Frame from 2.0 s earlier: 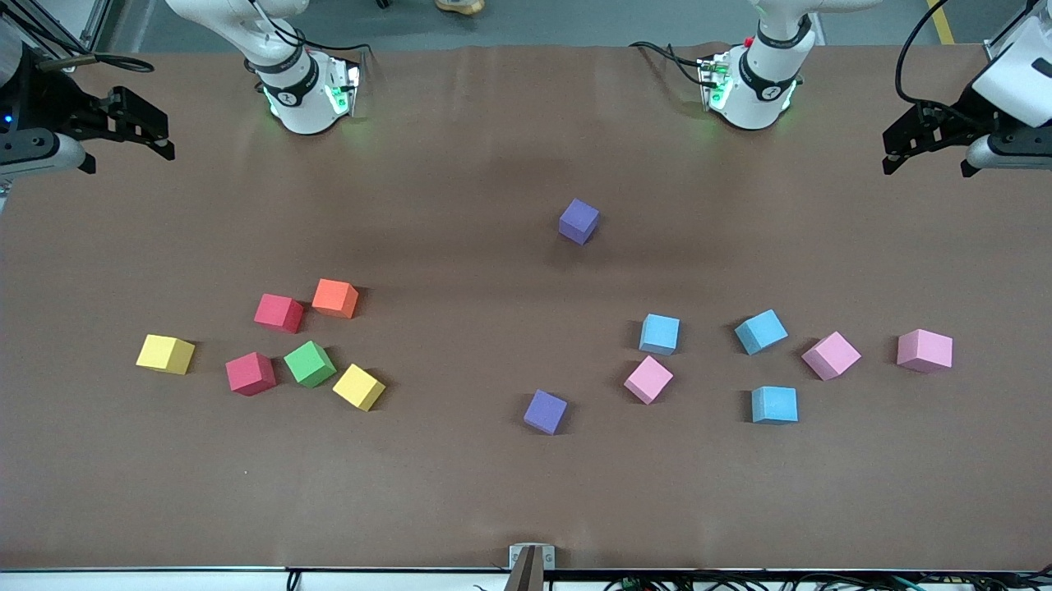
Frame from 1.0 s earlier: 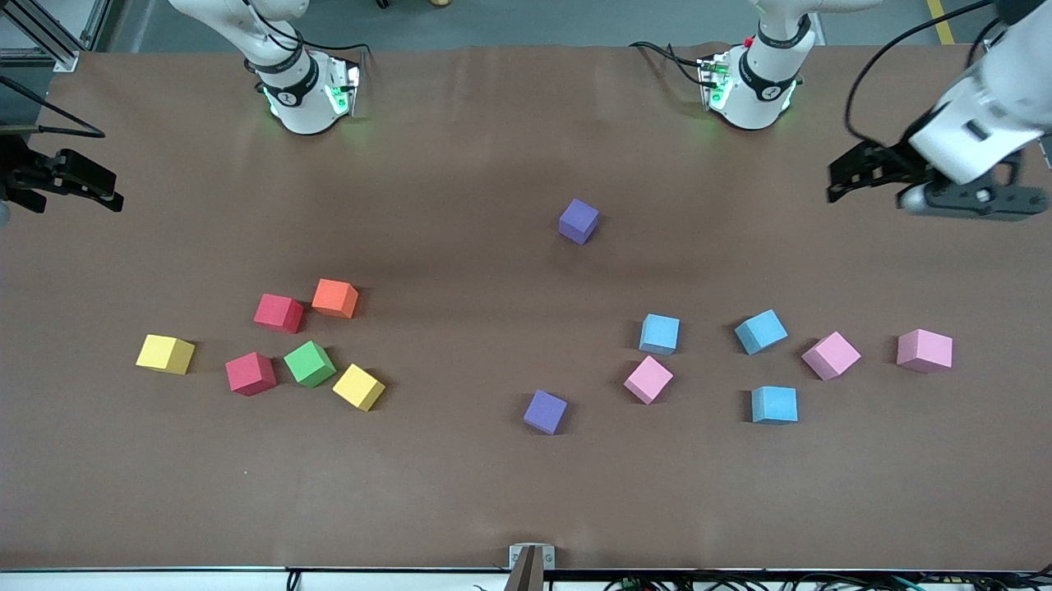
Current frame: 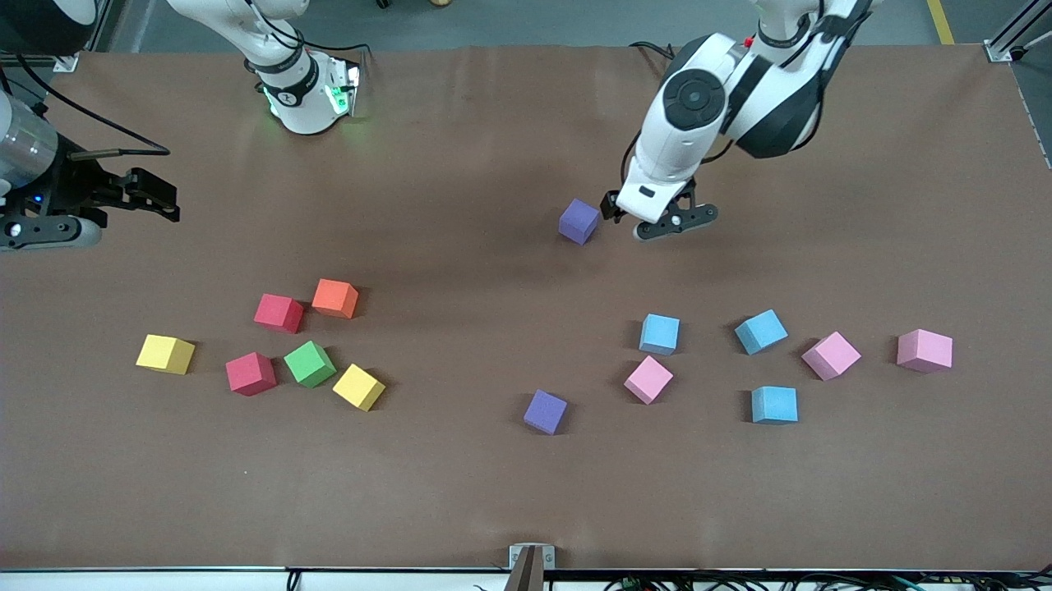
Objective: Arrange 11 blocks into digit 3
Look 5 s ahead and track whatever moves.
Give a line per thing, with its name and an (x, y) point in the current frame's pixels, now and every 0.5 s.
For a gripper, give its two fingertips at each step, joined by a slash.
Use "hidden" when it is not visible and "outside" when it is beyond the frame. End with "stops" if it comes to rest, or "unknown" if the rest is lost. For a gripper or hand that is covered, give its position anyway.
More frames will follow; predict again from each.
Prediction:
purple block: (579, 222) (579, 222) (579, 222) (579, 222) (579, 222) (577, 224) (571, 225) (559, 221) (551, 217) stops
robot's left gripper: (615, 220)/(661, 206) (591, 222)/(620, 192) (582, 222)/(605, 187) (572, 224)/(596, 192) (569, 230)/(591, 197) (573, 227)/(588, 204) (564, 240)/(579, 222) (535, 220)/(559, 212) (536, 211)/(559, 209) stops
robot's right gripper: (110, 221)/(177, 216) (249, 258)/(308, 240) (335, 305)/(384, 283) (344, 336)/(388, 313) (335, 368)/(372, 335) (339, 389)/(373, 356) (336, 401)/(368, 366) (335, 399)/(367, 365) (339, 398)/(366, 367) (345, 395)/(363, 376) (347, 403)/(360, 380)

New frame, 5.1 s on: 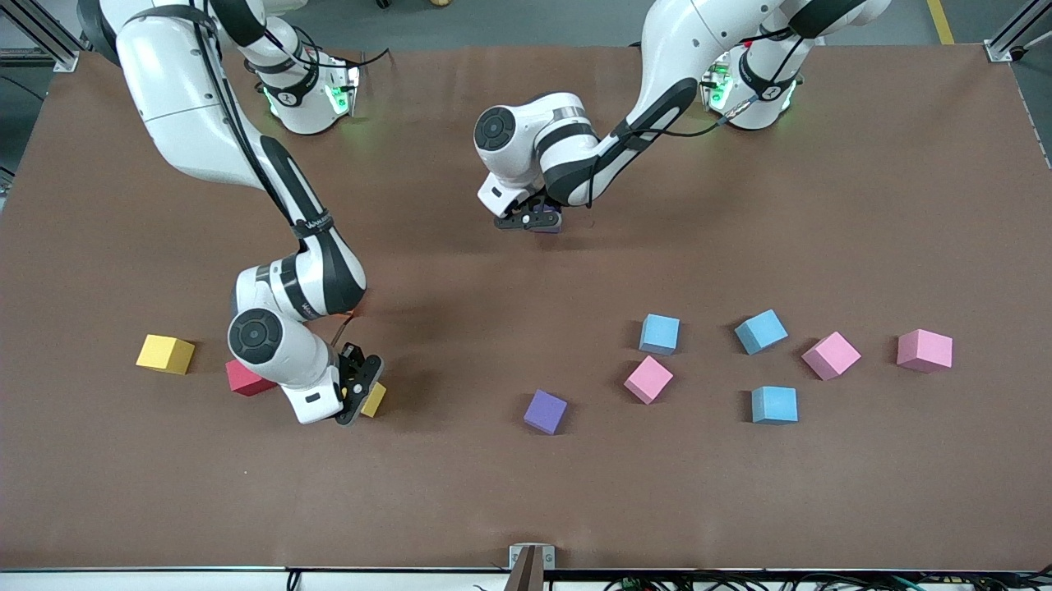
yellow block: (363, 394) (360, 399) (362, 397) (378, 381) (426, 323) (456, 277) (484, 244) (501, 228) (507, 224) (512, 221) (517, 219)
light blue block: (659, 333) (659, 333) (659, 333) (659, 333) (659, 333) (659, 333) (659, 333) hidden hidden hidden (603, 256)
robot's left gripper: (535, 210)/(558, 209) (530, 213)/(562, 210) (532, 217)/(572, 210) (568, 265)/(612, 247) (661, 326)/(710, 320) (659, 337)/(704, 347) (647, 331)/(690, 342) (641, 333)/(679, 339) (649, 328)/(678, 325) (626, 286)/(649, 270) (607, 269)/(619, 245)
robot's right gripper: (346, 404)/(359, 380) (344, 410)/(354, 385) (344, 411)/(354, 386) (361, 391)/(368, 366) (413, 332)/(417, 307) (444, 287)/(445, 263) (477, 248)/(478, 226) (492, 235)/(493, 213) (496, 228)/(497, 206) (504, 226)/(505, 205) (508, 226)/(510, 205)

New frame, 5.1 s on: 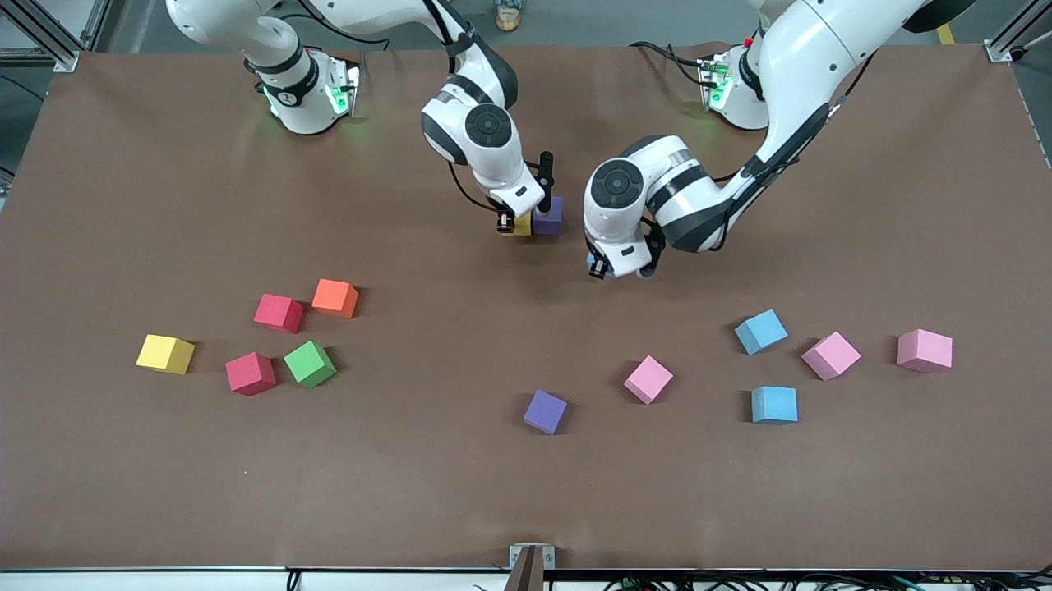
light blue block: (603, 256) (591, 239) (590, 228) (586, 222) (582, 219) (578, 217) stops
robot's left gripper: (601, 268)/(609, 244) (589, 251)/(592, 226) (592, 239)/(591, 215) (586, 234)/(585, 210) (582, 231)/(582, 207) (578, 229)/(577, 205) stops
robot's right gripper: (509, 227)/(510, 205) (511, 237)/(513, 202) (511, 236)/(512, 199) (507, 219)/(508, 180) (436, 261)/(451, 217) (324, 346)/(356, 305) (294, 394)/(329, 360) (280, 396)/(315, 365) (292, 388)/(325, 358) (276, 390)/(311, 359) (289, 379)/(322, 349)

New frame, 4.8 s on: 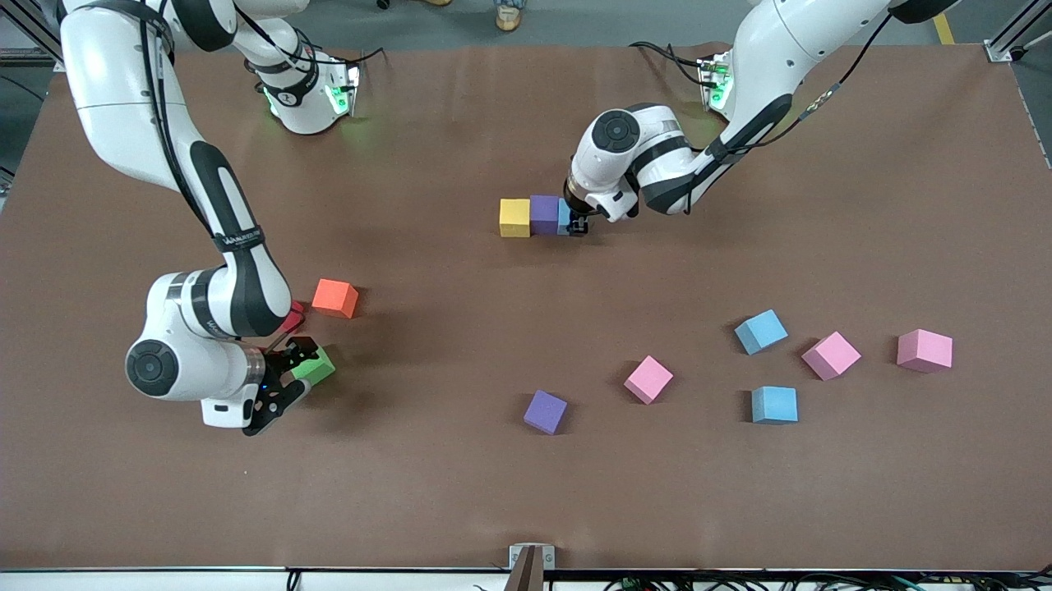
green block: (309, 364) (312, 364) (318, 369) (365, 351) (456, 314) (502, 277) (511, 259) (511, 251) stops
robot's left gripper: (571, 229)/(571, 205) (571, 232)/(571, 203) (577, 241)/(576, 204) (583, 236)/(581, 196) (601, 259)/(597, 216) (645, 312)/(654, 265) (681, 356)/(708, 317) (691, 372)/(726, 341) (645, 387)/(682, 360) (648, 395)/(683, 368) (647, 399)/(677, 367)
robot's right gripper: (279, 386)/(313, 355) (297, 376)/(329, 346) (303, 376)/(324, 358) (348, 361)/(370, 348) (440, 314)/(465, 308) (486, 286)/(511, 282) (501, 271)/(525, 267) (502, 265)/(526, 261) (502, 257)/(525, 252) (497, 255)/(527, 250) (483, 261)/(528, 257)

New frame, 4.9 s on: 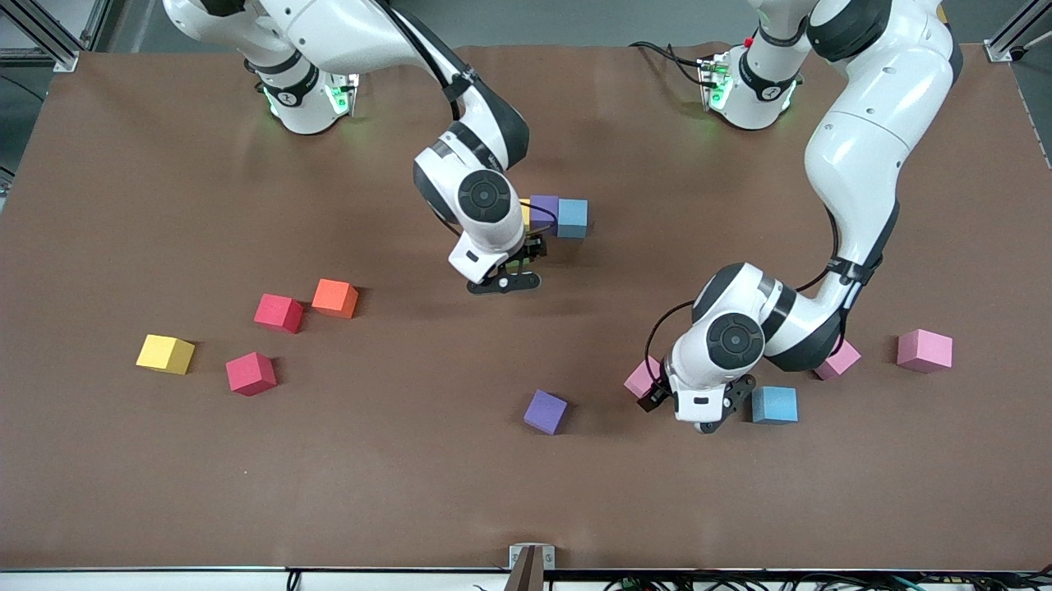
orange block: (335, 299) (335, 299) (335, 299) (335, 299) (335, 299) (335, 299) (339, 301) (396, 306) (485, 307) (515, 298) (518, 294)
robot's left gripper: (648, 398)/(679, 366) (640, 400)/(670, 368) (639, 400)/(667, 370) (639, 398)/(663, 372) (643, 396)/(660, 377) (643, 396)/(660, 377) (645, 399)/(663, 380) (647, 403)/(665, 383) (649, 405)/(667, 385) (653, 407)/(671, 387) (658, 402)/(676, 382)
robot's right gripper: (486, 261)/(529, 256) (418, 273)/(467, 269) (312, 304)/(358, 296) (308, 288)/(348, 283) (312, 291)/(352, 289) (315, 298)/(353, 299) (322, 305)/(349, 305) (378, 311)/(409, 309) (469, 308)/(498, 303) (495, 304)/(523, 298) (498, 300)/(525, 294)

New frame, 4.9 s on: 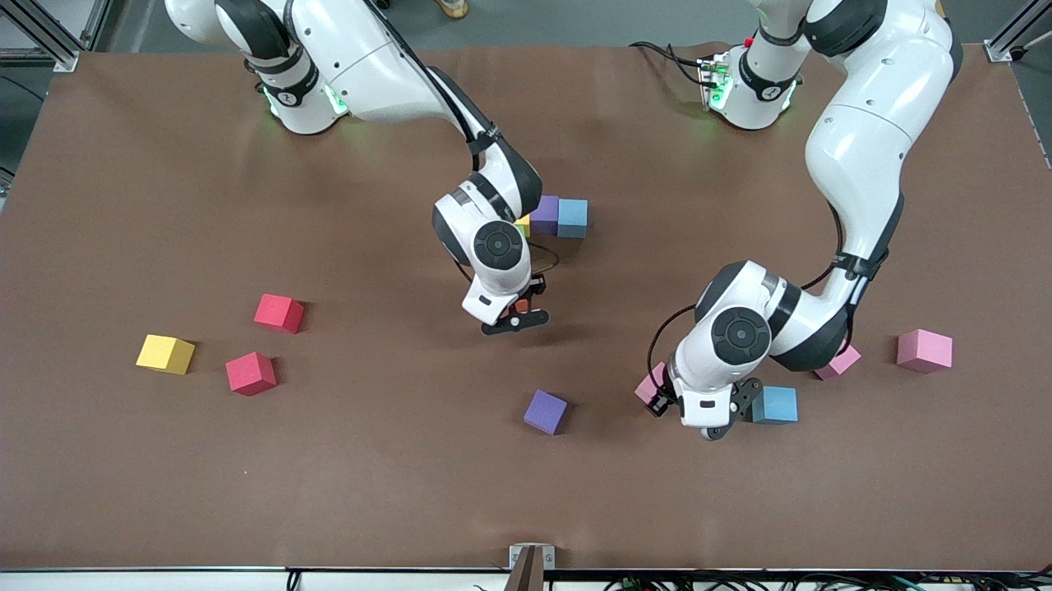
orange block: (518, 295) (519, 286) (519, 282) (519, 280) (519, 278) (524, 273) stops
pink block: (657, 387) (659, 381) (644, 357) (625, 340) (607, 321) (596, 308) (590, 304) (589, 303) (588, 302) (582, 295) (571, 275)
robot's left gripper: (657, 403)/(675, 383) (665, 403)/(682, 381) (651, 375)/(663, 349) (629, 359)/(634, 331) (612, 334)/(613, 307) (603, 320)/(603, 294) (598, 318)/(598, 291) (594, 316)/(594, 289) (594, 318)/(594, 291) (590, 308)/(591, 282) (585, 282)/(584, 258)
robot's right gripper: (497, 301)/(524, 296) (500, 294)/(527, 287) (500, 287)/(527, 282) (500, 284)/(528, 280) (500, 282)/(528, 279) (504, 276)/(531, 273) (506, 274)/(533, 269) (505, 279)/(547, 272) (463, 291)/(510, 282) (311, 358)/(357, 339) (222, 403)/(263, 375)

